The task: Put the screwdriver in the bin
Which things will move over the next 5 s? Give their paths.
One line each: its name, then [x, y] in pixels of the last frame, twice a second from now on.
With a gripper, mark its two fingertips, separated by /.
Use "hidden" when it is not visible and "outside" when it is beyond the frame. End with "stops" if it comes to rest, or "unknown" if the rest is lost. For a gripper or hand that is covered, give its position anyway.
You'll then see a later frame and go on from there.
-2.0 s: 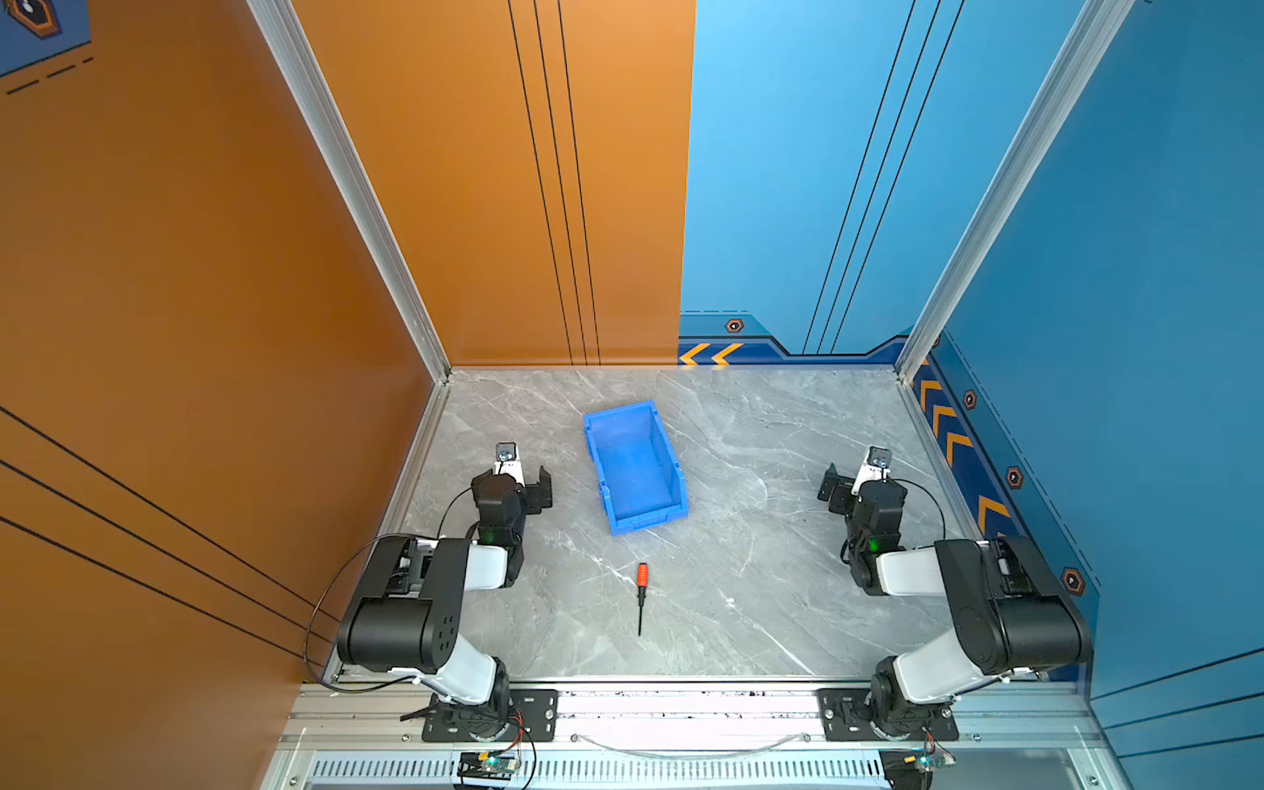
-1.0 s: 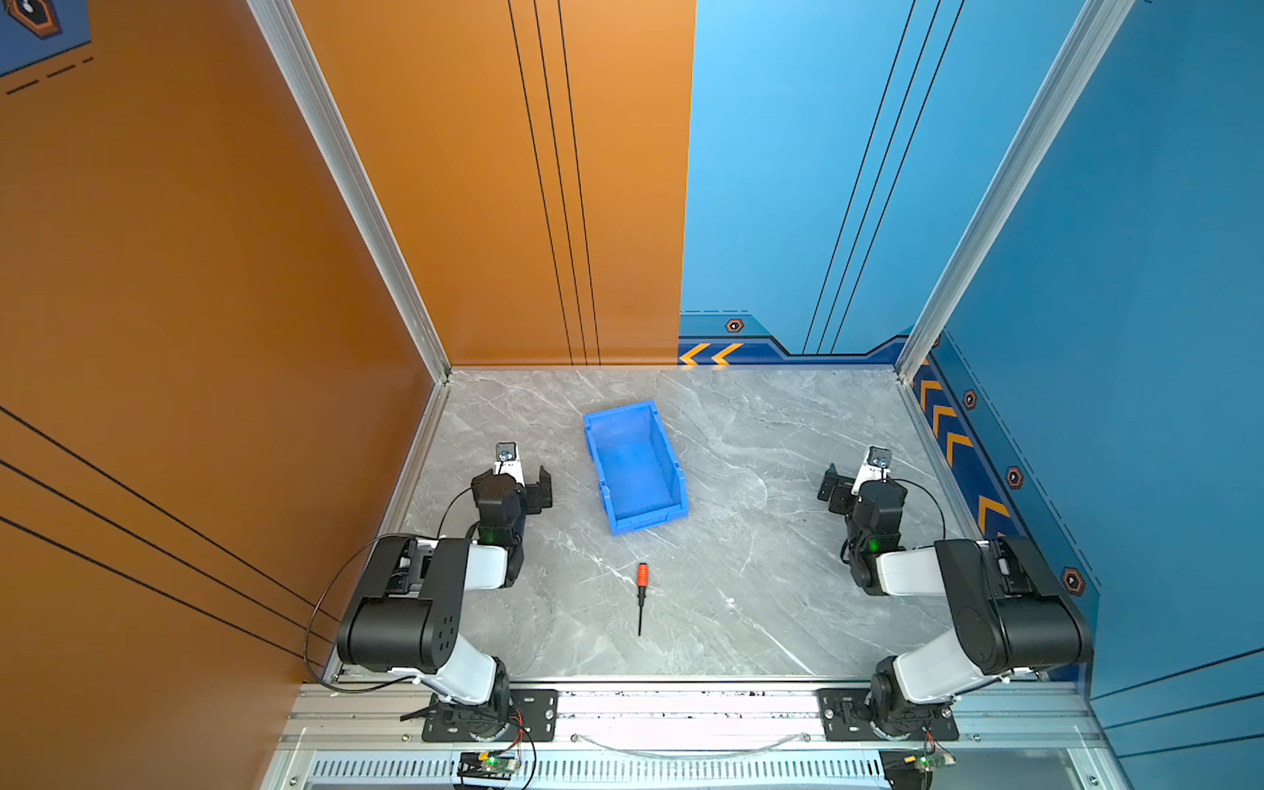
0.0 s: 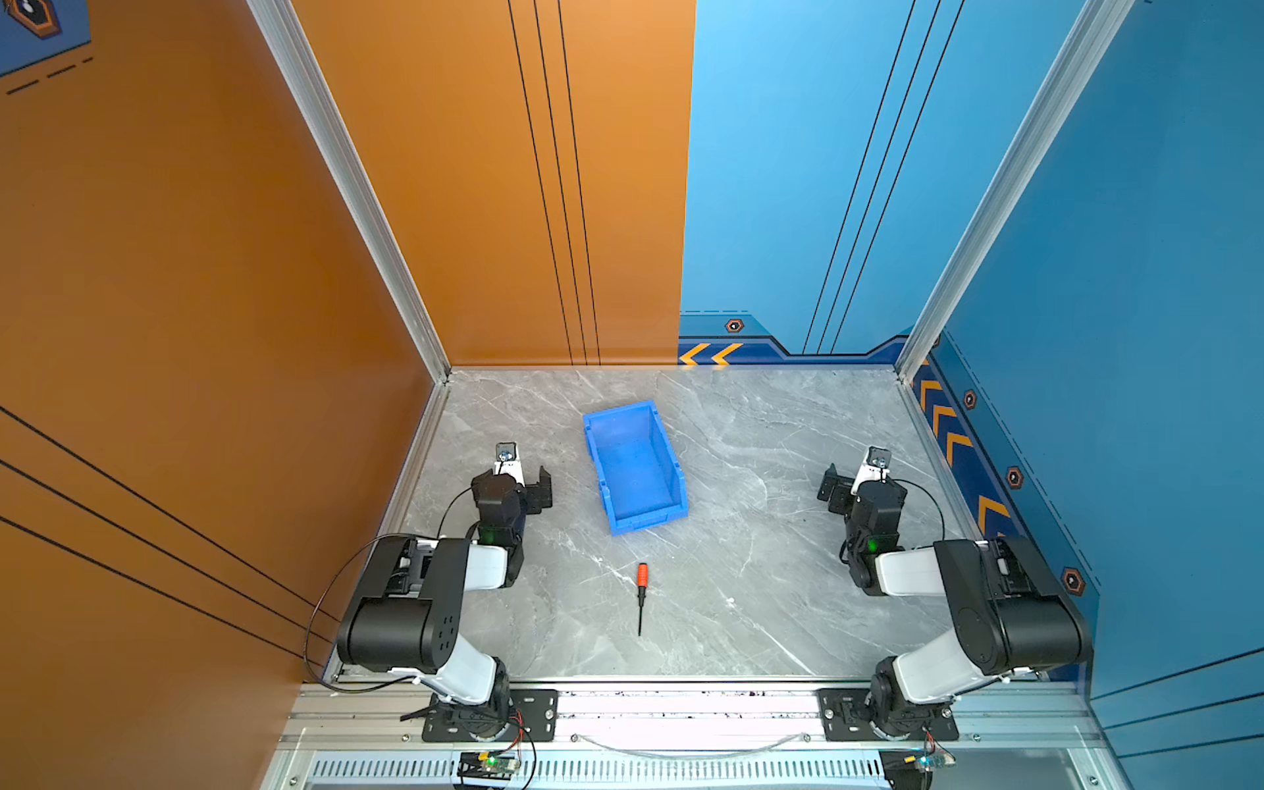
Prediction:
red-handled screwdriver: [642, 594] [642, 594] [642, 594] [642, 594] [642, 594] [642, 594] [642, 594] [656, 587] [656, 529] [643, 470] [642, 470]
left gripper: [488, 468]/[543, 466] [484, 466]/[539, 462] [480, 464]/[537, 462] [502, 484]/[559, 484] [510, 494]/[567, 496] [512, 498]/[569, 500] [510, 498]/[567, 498] [510, 498]/[567, 499] [530, 495]/[586, 502] [551, 494]/[606, 504] [551, 495]/[606, 505]
right gripper: [831, 464]/[887, 476] [826, 456]/[885, 466] [770, 454]/[829, 460] [683, 529]/[735, 521] [630, 559]/[670, 565] [622, 579]/[662, 569] [632, 583]/[650, 575] [638, 576]/[655, 567] [639, 518]/[654, 511] [629, 458]/[645, 452] [628, 458]/[644, 452]

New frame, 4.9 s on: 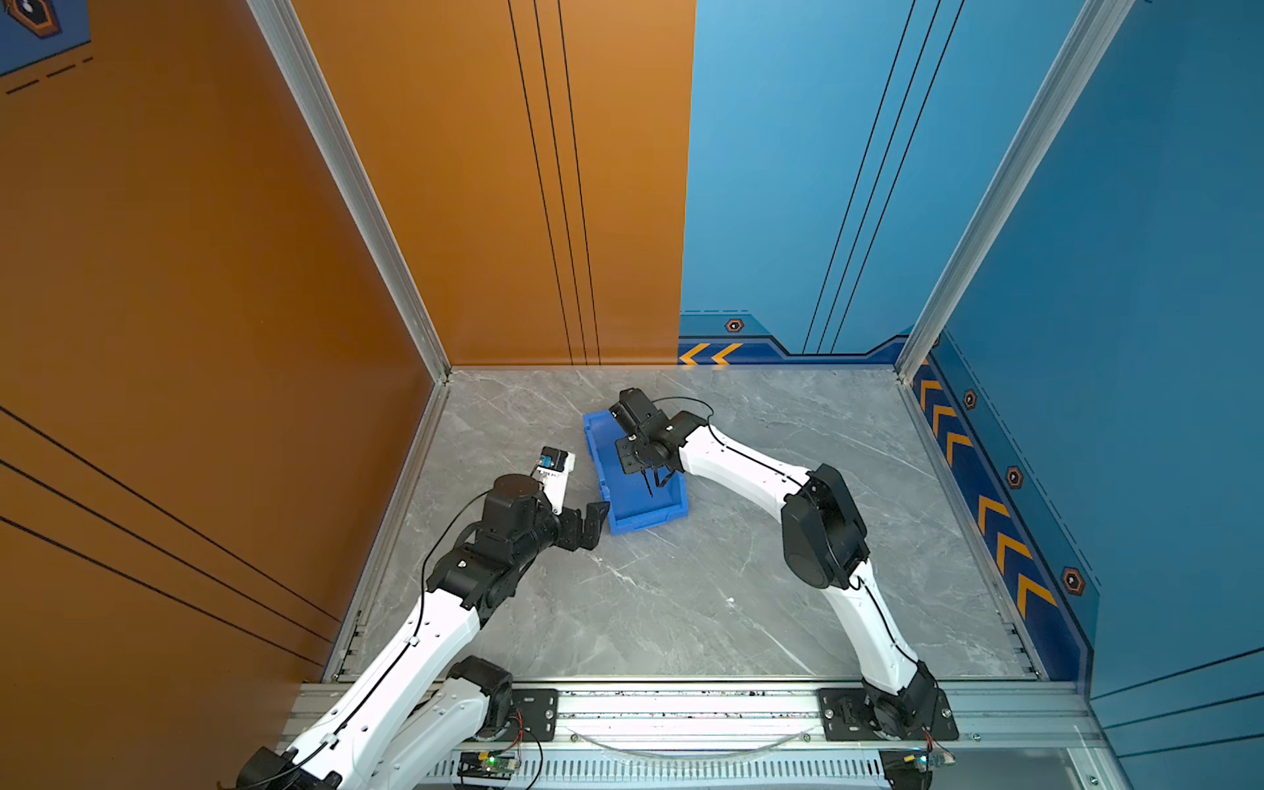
left gripper: [551, 494]/[606, 504] [551, 498]/[606, 508] [551, 499]/[606, 509] [554, 504]/[609, 514] [547, 506]/[602, 514] [545, 506]/[600, 513] [506, 506]/[571, 504] [482, 512]/[545, 510] [465, 510]/[526, 507] [475, 501]/[534, 498] [486, 484]/[543, 482]
right gripper: [628, 456]/[644, 450] [628, 464]/[644, 458] [628, 469]/[644, 461] [628, 472]/[644, 464] [628, 472]/[645, 464] [618, 480]/[652, 460] [614, 460]/[658, 448] [707, 478]/[774, 456] [823, 506]/[887, 510] [814, 508]/[873, 508] [804, 484]/[861, 484]

